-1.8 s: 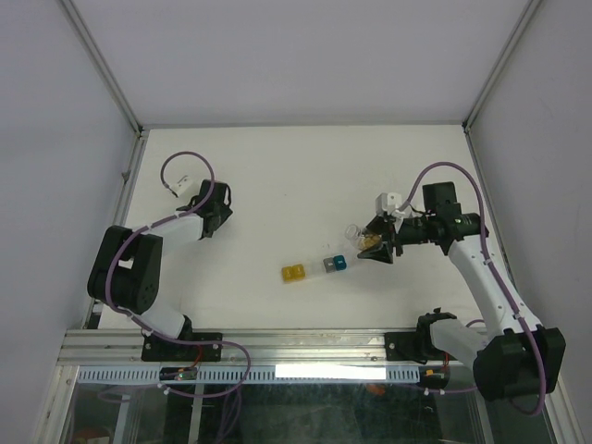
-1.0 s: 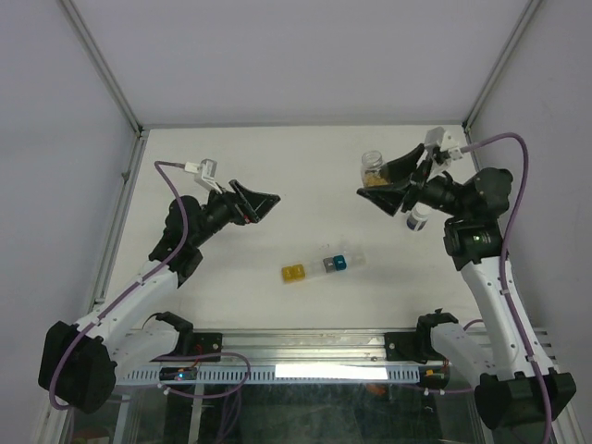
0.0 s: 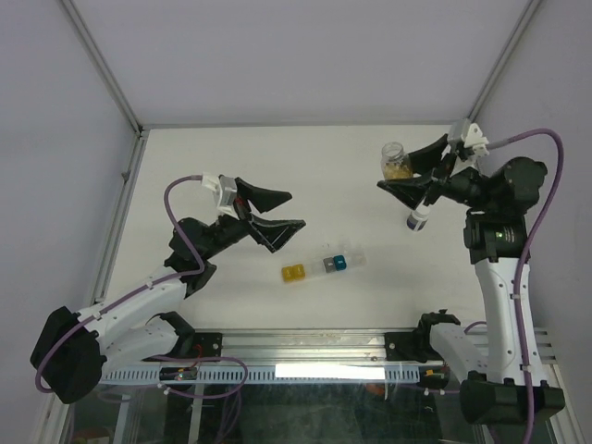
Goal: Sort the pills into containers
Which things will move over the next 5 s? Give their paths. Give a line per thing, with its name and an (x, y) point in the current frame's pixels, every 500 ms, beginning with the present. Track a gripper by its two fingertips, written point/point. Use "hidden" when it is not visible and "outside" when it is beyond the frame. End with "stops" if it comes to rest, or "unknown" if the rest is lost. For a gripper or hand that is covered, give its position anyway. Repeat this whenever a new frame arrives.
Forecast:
clear pill bottle with yellow pills: (397, 164) (380, 221) hidden hidden hidden hidden hidden hidden hidden hidden hidden
robot's left gripper: (291, 194)/(304, 221) (290, 182)/(313, 205) (281, 177)/(308, 195) (281, 188)/(307, 206) (285, 192)/(310, 212) stops
robot's right gripper: (379, 179)/(387, 160) (372, 253)/(374, 236) (372, 261)/(372, 245) (372, 264)/(373, 248) (375, 265)/(376, 250) stops

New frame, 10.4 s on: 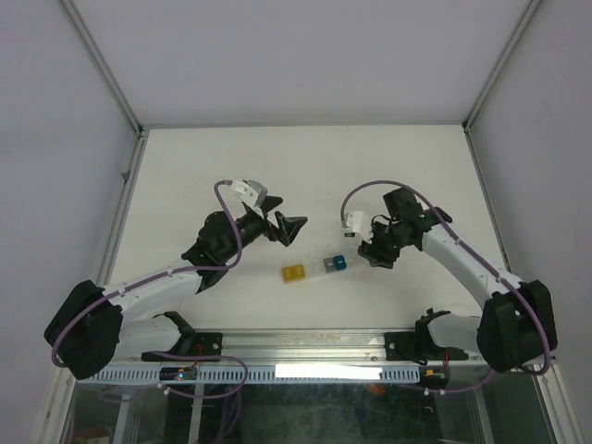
clear pill bottle with yellow pills: hidden (363, 198) (359, 218) (357, 226) (355, 229) (355, 229) (355, 229) (356, 231) (353, 240) (350, 245) (348, 245)
small round bottle cap with orange centre: hidden hidden hidden hidden hidden (223, 217) (223, 217) (263, 219) (304, 225) (318, 231) (324, 234)
robot's left gripper: (283, 199)/(307, 217) (264, 210)/(288, 219) (235, 216)/(262, 213) (222, 218)/(247, 215) (215, 221)/(233, 218) (215, 219)/(231, 216) (219, 217)/(230, 216) (249, 216)/(260, 215) (310, 224)/(314, 227) (322, 232)/(325, 236) (328, 234)/(331, 238)
robot's right gripper: (371, 263)/(374, 247) (352, 206)/(362, 190) (346, 233)/(349, 213) (344, 242)/(345, 223) (344, 244)/(345, 225) (344, 245)/(345, 225) (344, 244)/(345, 225) (346, 246)/(346, 227) (348, 257)/(348, 237) (344, 262)/(344, 243) (343, 259)/(344, 241)

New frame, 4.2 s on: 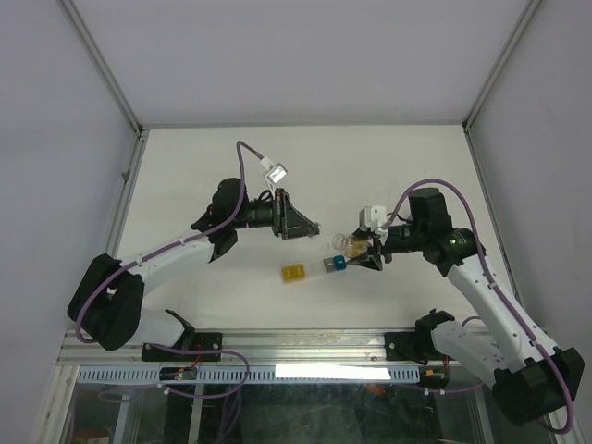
small round bottle cap with orange centre: (314, 228) (321, 232) (327, 235) (333, 238) (336, 238) (344, 244) (336, 242) (332, 238) stops
robot's left gripper: (316, 227)/(319, 230) (325, 232)/(328, 236) (329, 234)/(332, 238) (332, 235)/(336, 239) (335, 235)/(341, 239) (344, 239)/(347, 247) (343, 236)/(339, 250) (340, 223)/(334, 259) (314, 231)/(318, 266) (305, 218)/(320, 231) (323, 224)/(338, 234)

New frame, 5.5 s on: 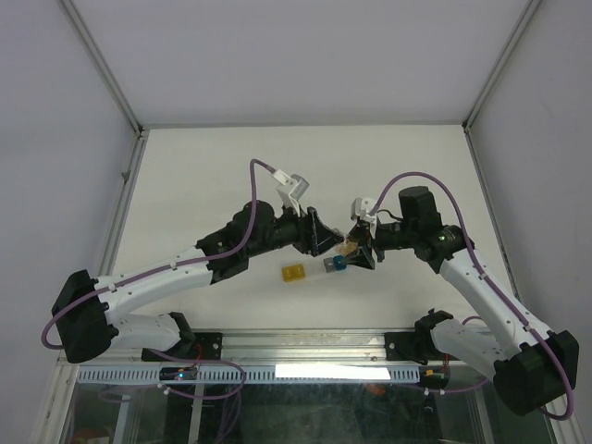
robot's left gripper: (331, 231)/(343, 238) (333, 234)/(342, 239) (339, 234)/(341, 247) (344, 232)/(341, 246) (342, 217)/(337, 254) (323, 218)/(329, 253) (324, 230)/(341, 244) (334, 229)/(345, 236) (341, 234)/(347, 241) (346, 235)/(344, 249) (336, 220)/(334, 259)

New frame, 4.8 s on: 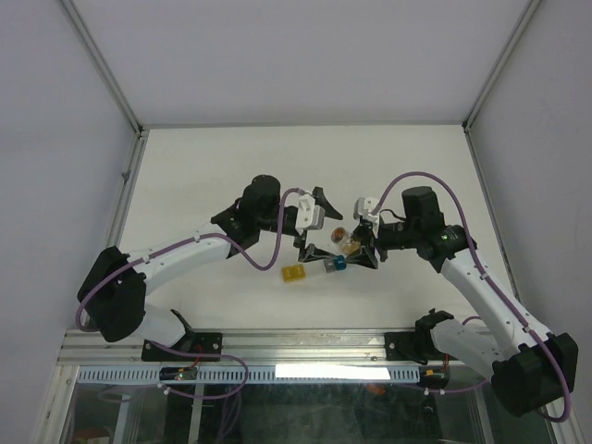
robot's left gripper: (343, 219)/(338, 257) (314, 235)/(321, 264) (323, 230)/(339, 243) (337, 229)/(349, 237) (341, 231)/(349, 236) (344, 232)/(352, 240) (351, 234)/(349, 249) (345, 224)/(339, 261) (314, 230)/(322, 265) (319, 223)/(337, 241) (334, 222)/(350, 235)

